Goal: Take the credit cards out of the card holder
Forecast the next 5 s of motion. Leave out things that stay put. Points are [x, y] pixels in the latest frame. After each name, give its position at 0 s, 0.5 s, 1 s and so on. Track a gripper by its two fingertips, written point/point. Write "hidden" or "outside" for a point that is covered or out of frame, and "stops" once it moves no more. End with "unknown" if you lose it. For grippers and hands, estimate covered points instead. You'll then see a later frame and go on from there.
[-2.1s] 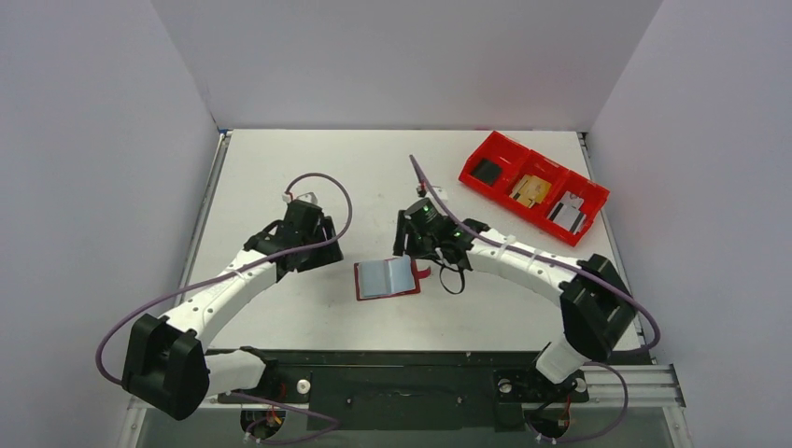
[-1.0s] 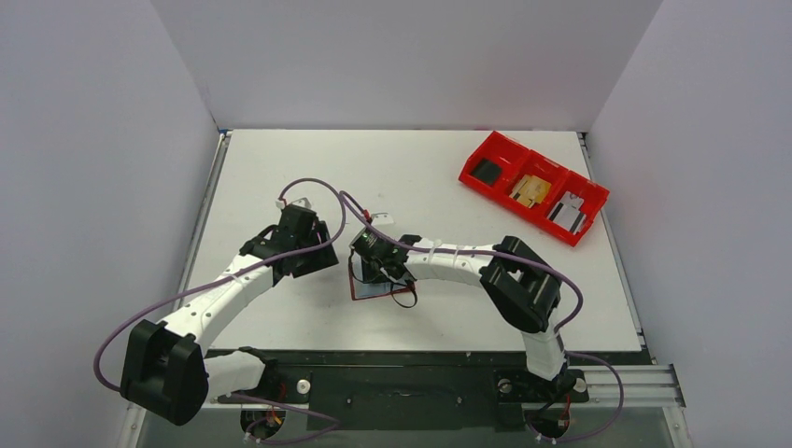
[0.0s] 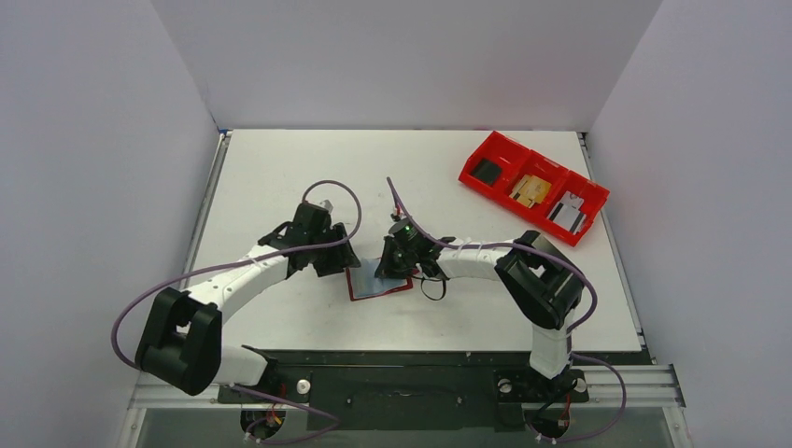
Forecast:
robot's left gripper: [345, 269]/[358, 264] [361, 272]/[368, 269] [365, 276]/[366, 275] [364, 272]/[364, 272] [382, 265]/[385, 264] [392, 270]/[404, 267] [373, 248]/[389, 244] [323, 263]/[339, 256] [320, 274]/[336, 266] [325, 274]/[340, 266] [342, 271]/[355, 265]
robot's right gripper: [371, 277]/[371, 277] [368, 277]/[368, 277] [368, 277]/[368, 277] [372, 273]/[381, 275] [391, 257]/[401, 259] [406, 262]/[416, 264] [390, 258]/[400, 259] [357, 274]/[369, 273] [354, 279]/[365, 277] [363, 276]/[363, 276] [363, 276]/[363, 276]

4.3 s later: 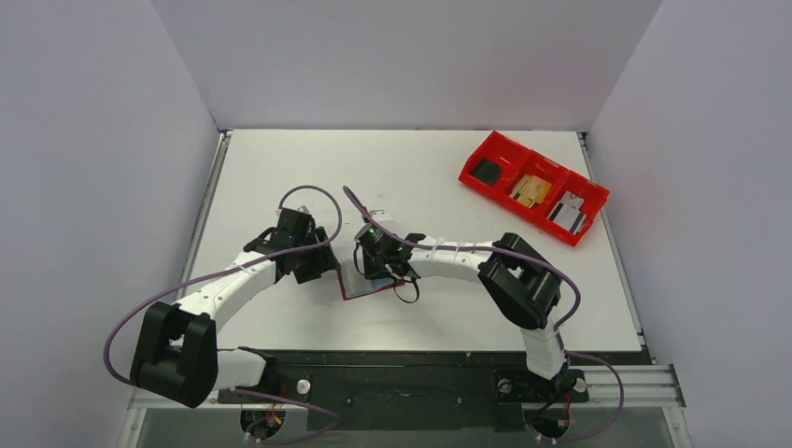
red card holder: [371, 275] [371, 275] [370, 275] [365, 278] [357, 282] stops
robot's left gripper: [322, 274]/[338, 266] [336, 273]/[350, 266] [352, 271]/[360, 266] [360, 273]/[360, 273] [356, 274]/[356, 274] [368, 270]/[373, 269] [369, 271]/[381, 267] [344, 252]/[358, 246] [314, 274]/[322, 270] [325, 283]/[327, 282] [333, 281]/[334, 280]
robot's right gripper: [361, 276]/[362, 276] [363, 276]/[363, 276] [363, 276]/[363, 276] [363, 276]/[363, 276] [368, 274]/[377, 274] [388, 266]/[397, 266] [391, 268]/[400, 268] [371, 267]/[380, 266] [344, 284]/[354, 282] stops

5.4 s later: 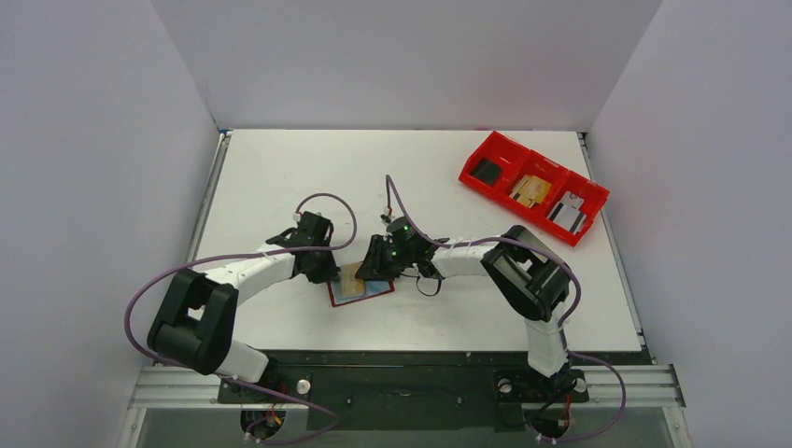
robot's right gripper: [354, 277]/[358, 278] [358, 275]/[360, 277] [358, 274]/[359, 275] [360, 277]/[360, 277] [363, 275]/[363, 275] [371, 273]/[371, 273] [374, 272]/[374, 272] [375, 272]/[375, 272] [375, 272]/[375, 272] [367, 272]/[369, 274] [365, 274]/[366, 275]

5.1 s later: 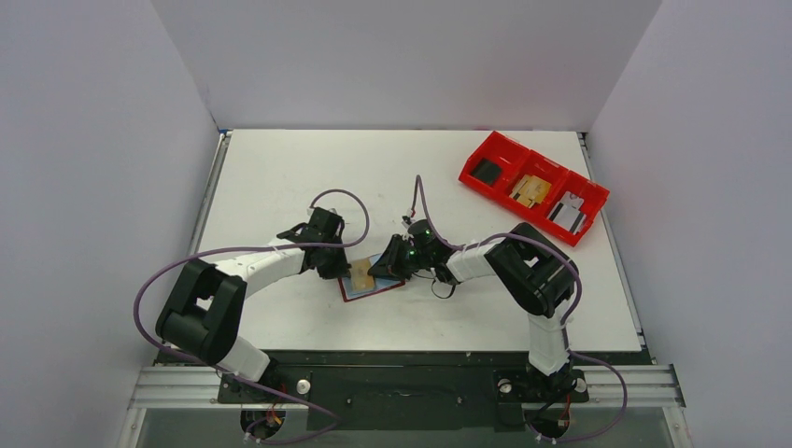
gold credit card: [361, 275] [362, 274] [364, 274] [366, 274] [370, 272] [374, 271] [374, 272] [373, 273] [372, 273] [375, 273] [379, 272]
robot's right gripper: [365, 274]/[366, 275] [366, 274]/[366, 274] [371, 272]/[371, 272] [373, 271]/[373, 271] [377, 270]/[377, 270] stops

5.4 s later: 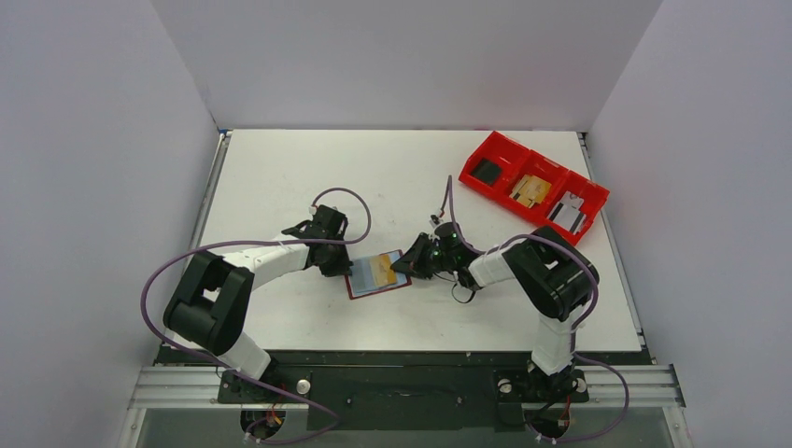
gold credit card: [382, 271] [382, 270] [381, 270] [389, 267] [418, 254] [466, 227] [513, 201] [531, 189] stops
robot's left gripper: [350, 272]/[350, 272] [350, 272]/[350, 272] [350, 272]/[350, 272] [350, 272]/[350, 272] [350, 272]/[350, 272] [352, 249]/[363, 247] [356, 243]/[373, 241] [355, 245]/[374, 243] [354, 244]/[375, 242] [353, 243]/[375, 241] [338, 240]/[360, 236]
robot's right gripper: [389, 268]/[389, 268] [385, 266]/[388, 268] [379, 269]/[380, 270] [389, 265]/[389, 265] [404, 258]/[404, 258] [450, 223]/[450, 223] [524, 174]/[524, 174] [540, 174]/[540, 174] [540, 181]/[543, 183] [520, 164]/[532, 172] [452, 200]/[465, 206]

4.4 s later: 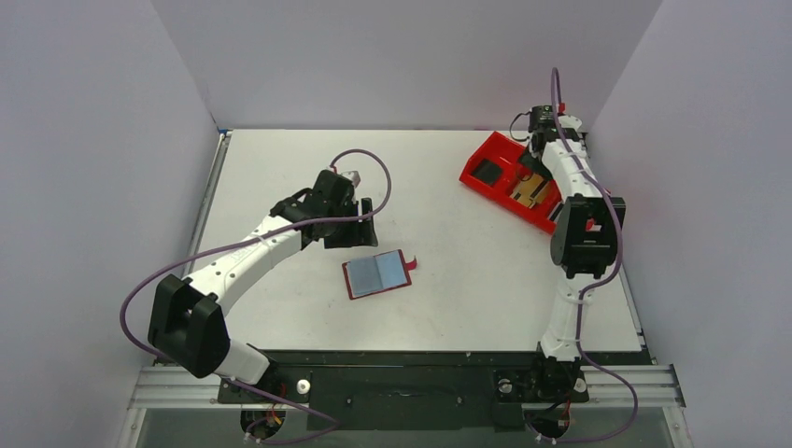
robot's left gripper: [354, 244]/[375, 242] [341, 239]/[363, 235] [316, 249]/[338, 243] [306, 256]/[327, 247] [306, 257]/[327, 248] [314, 260]/[332, 252] [348, 265]/[358, 261] [361, 269]/[361, 269] [363, 264]/[363, 264] [381, 257]/[382, 256] [389, 255]/[400, 252]
robot's right gripper: [525, 164]/[537, 172] [464, 190]/[477, 197] [389, 239]/[403, 241] [361, 269]/[375, 268] [355, 274]/[369, 272] [364, 271]/[364, 271] [365, 271]/[365, 271] [366, 270]/[366, 270] [368, 255]/[375, 257] [389, 230]/[398, 232] [403, 236]/[412, 238]

